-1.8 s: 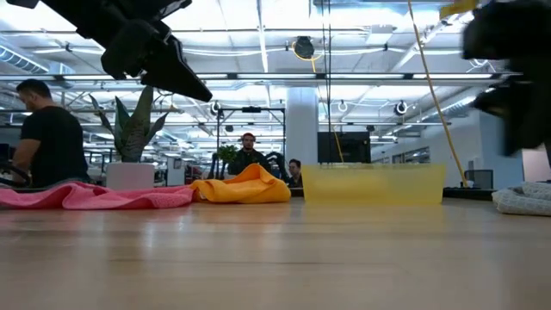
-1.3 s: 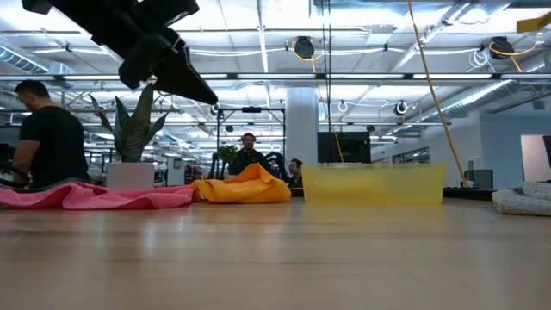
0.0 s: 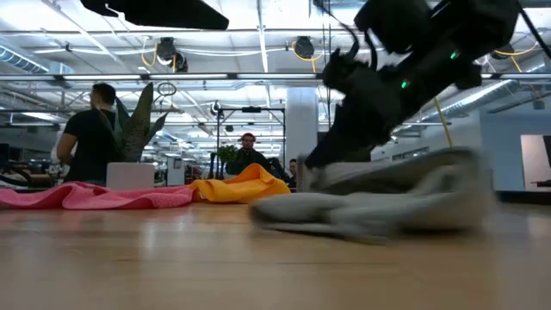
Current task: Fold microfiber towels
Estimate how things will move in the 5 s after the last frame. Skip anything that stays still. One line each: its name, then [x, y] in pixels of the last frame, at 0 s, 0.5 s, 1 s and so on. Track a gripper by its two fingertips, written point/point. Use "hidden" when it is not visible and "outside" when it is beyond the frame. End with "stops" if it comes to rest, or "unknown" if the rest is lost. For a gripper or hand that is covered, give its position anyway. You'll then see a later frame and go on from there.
grey waffle-weave towel: [379, 198] [365, 198] [357, 198] [362, 199] [371, 190] [384, 166] [398, 142] [406, 167] [415, 191] [421, 213] [418, 224]
robot's left gripper: [229, 26]/[228, 26] [244, 65]/[243, 66] [232, 83]/[232, 85] [233, 95]/[233, 98] [232, 93]/[232, 95] outside outside [366, 19]/[368, 27] [325, 112]/[334, 120] [271, 66]/[277, 72] [272, 71]/[278, 77]
robot's right gripper: [305, 177]/[306, 177] [330, 127]/[331, 128] [277, 176]/[281, 174] [281, 225]/[286, 220] [282, 128]/[282, 128] outside outside outside outside [401, 114]/[401, 114] [527, 203]/[523, 204]

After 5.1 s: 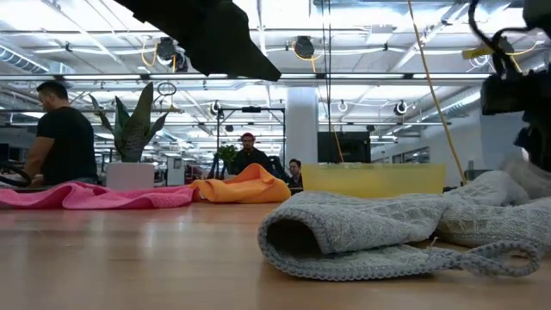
grey waffle-weave towel: [418, 226] [418, 226] [412, 222] [409, 221] [409, 221] [409, 221] [409, 221] [399, 211] [378, 194] [370, 190] [368, 191]
robot's left gripper: [273, 71]/[278, 77] [272, 72]/[278, 77] [270, 76]/[276, 81] [264, 79]/[269, 85] [265, 79]/[270, 85] [266, 79]/[271, 84] [269, 81]/[274, 86] [281, 38]/[288, 40] [333, 25]/[343, 23] [370, 21]/[378, 16] [364, 46]/[372, 43]
robot's right gripper: [544, 202]/[536, 206] outside [396, 179]/[395, 178] [493, 155]/[476, 157] [545, 237]/[517, 231] [540, 230]/[469, 207] [489, 228]/[461, 214] [421, 161]/[420, 161] [378, 57]/[378, 57] [379, 71]/[379, 71] [370, 78]/[370, 78]

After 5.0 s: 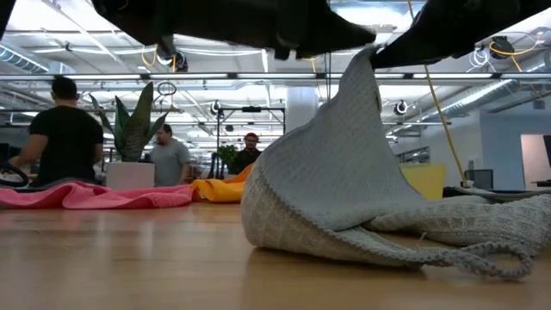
grey waffle-weave towel: [368, 191] [370, 189] [362, 189] [343, 193] [336, 196] [336, 185] [353, 142] [310, 77] [301, 159] [303, 173] [305, 187]
robot's left gripper: [364, 46]/[372, 43] [355, 69]/[363, 66] [363, 50]/[363, 49] [294, 49]/[294, 49] [295, 62]/[295, 62] [290, 54]/[290, 54] outside outside outside [198, 78]/[198, 78] [192, 109]/[192, 109]
robot's right gripper: [370, 78]/[370, 78] [368, 80]/[368, 80] [370, 78]/[369, 78] [433, 137]/[419, 136] [451, 215]/[438, 201] [447, 195]/[447, 194] [446, 26]/[446, 26] outside [473, 10]/[473, 10] [442, 113]/[442, 113] [441, 173]/[441, 173]

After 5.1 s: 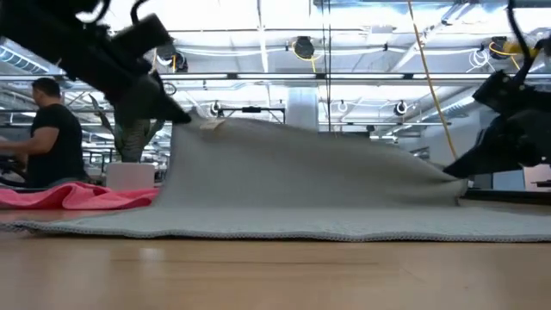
grey waffle-weave towel: [306, 189] [301, 198] [301, 201] [305, 205] [301, 207] [301, 207] [300, 209] [292, 203] [272, 182] [271, 181] [277, 191]
robot's left gripper: [190, 120]/[190, 121] [197, 126]/[197, 126] [190, 135]/[190, 135] [166, 150]/[166, 150] [166, 136]/[166, 137] [168, 137]/[167, 138] [170, 142]/[169, 143] [185, 115]/[185, 116] [152, 43]/[152, 43] [124, 67]/[123, 66] [85, 98]/[83, 97]
robot's right gripper: [442, 184]/[442, 184] [416, 165]/[416, 165] [423, 161]/[423, 161] [473, 204]/[472, 203] [481, 199]/[458, 186] [474, 226]/[451, 208] [456, 207]/[448, 200] [444, 170]/[443, 170] [490, 136]/[490, 135] [535, 173]/[535, 173] outside

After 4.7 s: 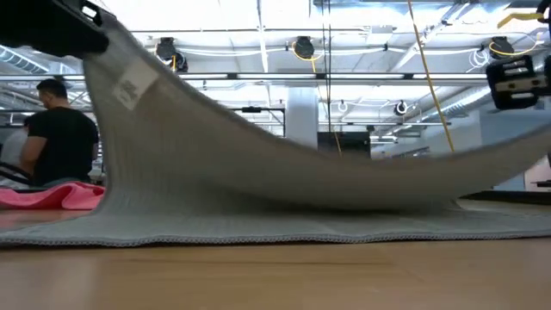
grey waffle-weave towel: [263, 183] [287, 197] [292, 192] [296, 176] [301, 175] [301, 184] [314, 177] [306, 172] [302, 188] [298, 186] [297, 199]
robot's left gripper: [106, 46]/[105, 46] [81, 138]/[79, 137] [163, 78]/[163, 78] [196, 94]/[196, 94] [218, 93]/[218, 93] [176, 109]/[176, 109] [146, 94]/[145, 94] [192, 94]/[192, 94] [202, 102]/[202, 103] [167, 112]/[167, 112] [152, 125]/[152, 125]
robot's right gripper: outside outside [429, 124]/[429, 124] [422, 103]/[422, 103] [416, 120]/[416, 120] [457, 125]/[457, 125] [539, 159]/[539, 159] [425, 113]/[425, 113] [421, 141]/[421, 141] [488, 154]/[488, 154] [518, 180]/[518, 180]

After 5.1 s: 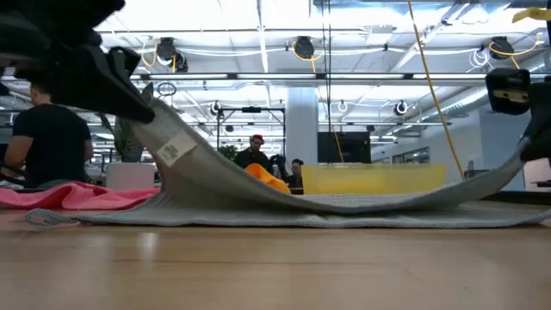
grey waffle-weave towel: [297, 202] [309, 204] [312, 206] [310, 206] [310, 207] [310, 209] stops
robot's left gripper: [153, 119]/[152, 119] [133, 175]/[132, 175] [136, 175]/[123, 181] [142, 134]/[125, 134] [149, 172]/[137, 175] [115, 204]/[99, 209] [167, 138]/[156, 138] [149, 219]/[133, 223] [149, 186]/[134, 187] [117, 197]/[98, 198] [123, 204]/[106, 205]
robot's right gripper: [517, 171]/[517, 171] outside [549, 180]/[549, 180] [534, 165]/[534, 165] [526, 145]/[526, 145] outside outside/[537, 168] outside outside outside [508, 205]/[508, 205]

